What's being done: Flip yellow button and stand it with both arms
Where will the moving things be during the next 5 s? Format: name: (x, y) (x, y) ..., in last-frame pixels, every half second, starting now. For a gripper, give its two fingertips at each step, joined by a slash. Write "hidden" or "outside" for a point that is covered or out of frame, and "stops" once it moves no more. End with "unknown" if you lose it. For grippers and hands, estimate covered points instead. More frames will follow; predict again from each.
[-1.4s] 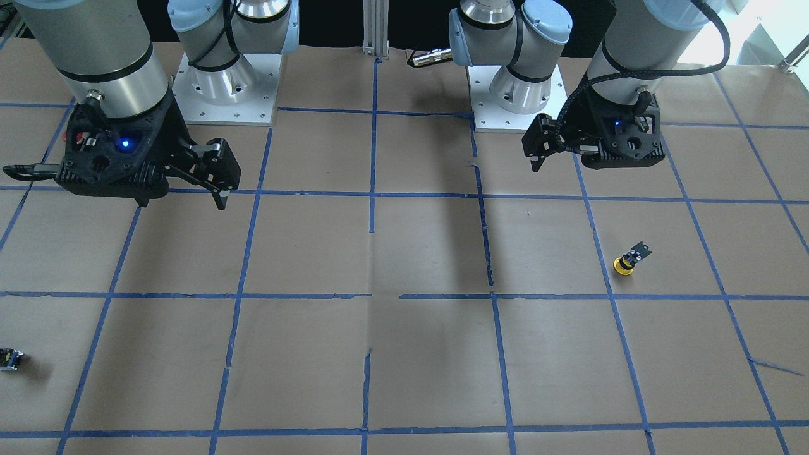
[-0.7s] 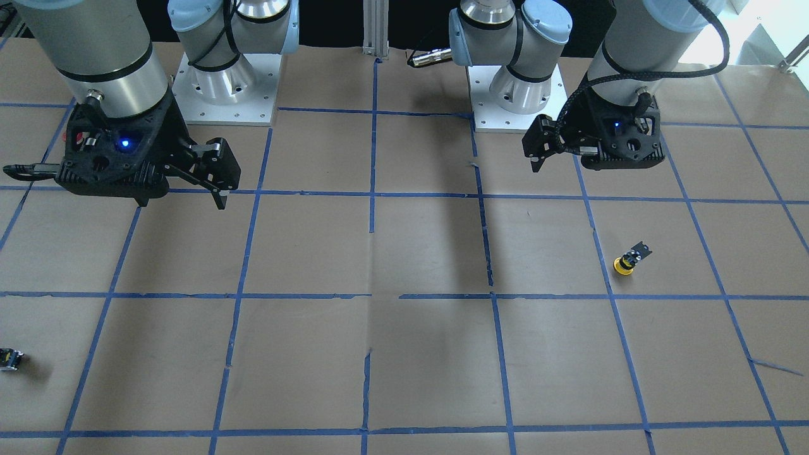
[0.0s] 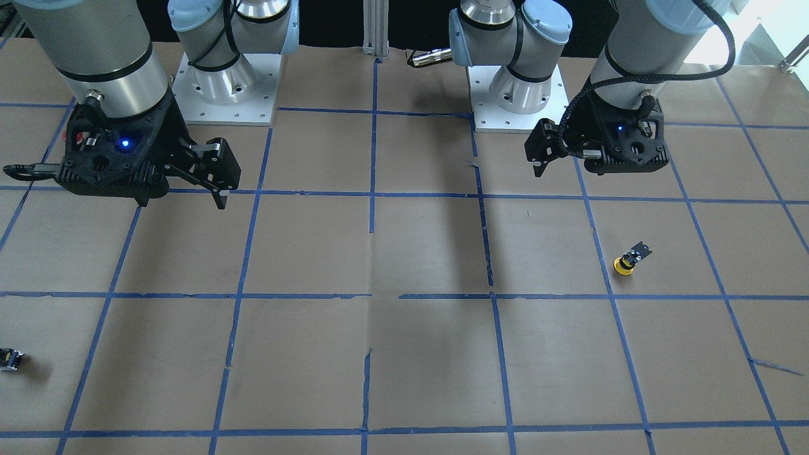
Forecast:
robot's left gripper: (594, 171)/(539, 173) (598, 172)/(542, 174) (599, 174)/(543, 176) (608, 177)/(552, 181) (647, 180)/(595, 189) (671, 207)/(623, 219) (687, 240)/(643, 252) (684, 241)/(645, 254) (662, 242)/(626, 255) (660, 242)/(624, 255) (656, 244)/(623, 257)
robot's right gripper: (220, 203)/(150, 200) (220, 203)/(150, 200) (220, 203)/(150, 200) (220, 202)/(150, 200) (219, 203)/(149, 200) (216, 199)/(146, 195) (213, 195)/(141, 191) (213, 197)/(141, 192) (209, 192)/(137, 187) (205, 192)/(133, 187) (194, 189)/(123, 181)

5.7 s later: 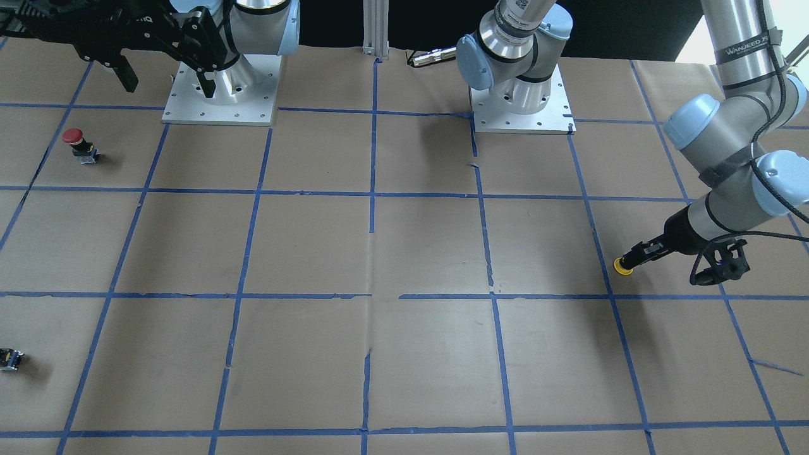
yellow push button: (632, 259) (633, 258) (619, 252) (575, 233) (531, 214) (481, 194) (432, 173) (383, 153) (369, 146) (355, 139) (354, 136)
robot's left gripper: (653, 253)/(626, 263) (645, 255)/(631, 261) (652, 256)/(638, 262) (634, 242)/(624, 250) (552, 212)/(547, 220) (469, 181)/(466, 187) (420, 163)/(420, 170) (407, 157)/(408, 165) (383, 148)/(384, 157) (380, 144)/(381, 153) (378, 141)/(379, 150)
robot's right gripper: (208, 95)/(138, 90) (211, 122)/(142, 117) (216, 183)/(148, 179) (218, 214)/(152, 210) (219, 203)/(152, 200) (233, 144)/(174, 146) (248, 108)/(229, 124) (258, 116)/(266, 131) (308, 110)/(313, 127) (315, 118)/(319, 135) (315, 127)/(319, 144)

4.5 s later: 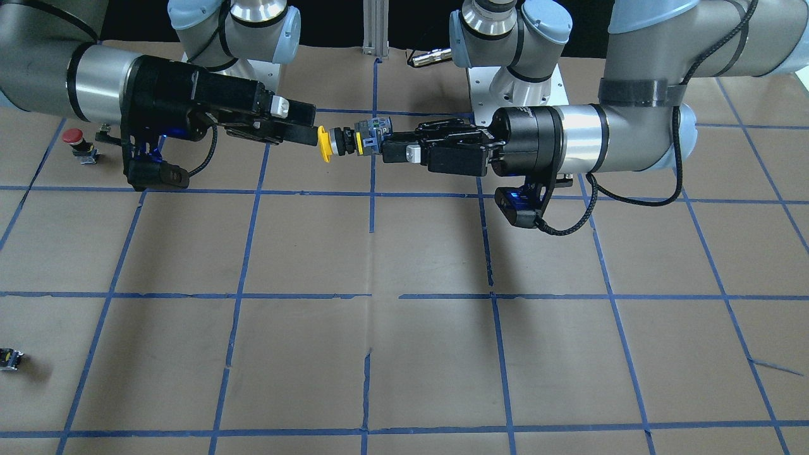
yellow push button: (355, 139) (354, 136) (352, 134) (350, 133) (348, 133) (295, 164) (216, 195) (144, 216) (105, 216) (66, 216) (50, 222)
robot's left gripper: (380, 144)/(381, 153) (378, 141)/(379, 150) (377, 138)/(377, 147) (377, 138)/(377, 147) (384, 132)/(387, 149) (421, 123)/(411, 137) (536, 178)/(501, 196) (611, 180)/(559, 194) (619, 191)/(565, 205) (612, 192)/(559, 205) (610, 193)/(556, 205)
robot's right gripper: (315, 117)/(319, 135) (315, 127)/(319, 144) (325, 134)/(326, 143) (326, 133)/(327, 140) (323, 133)/(324, 140) (277, 158)/(273, 162) (198, 203)/(183, 200) (130, 217)/(107, 213) (79, 214)/(56, 215) (61, 210)/(38, 212) (48, 217)/(25, 221)

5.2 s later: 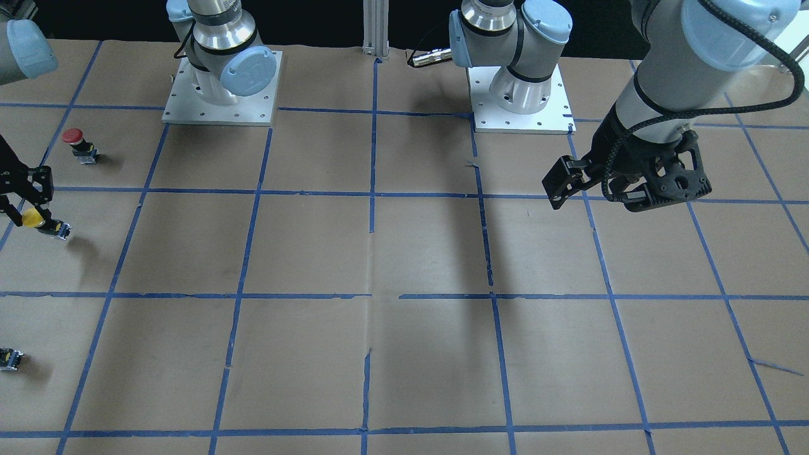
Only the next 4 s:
robot's left gripper: (609, 192)/(555, 204) (609, 192)/(555, 204) (612, 199)/(558, 212) (612, 200)/(557, 213) (611, 199)/(556, 212) (603, 194)/(548, 205) (587, 177)/(528, 181) (598, 165)/(540, 168) (602, 164)/(544, 167)
robot's right gripper: (47, 219)/(23, 223) (46, 225)/(22, 230) (50, 221)/(7, 229) (18, 205)/outside outside (70, 145)/outside (191, 146)/(123, 154) (204, 152)/(137, 157) (207, 154)/(140, 159)

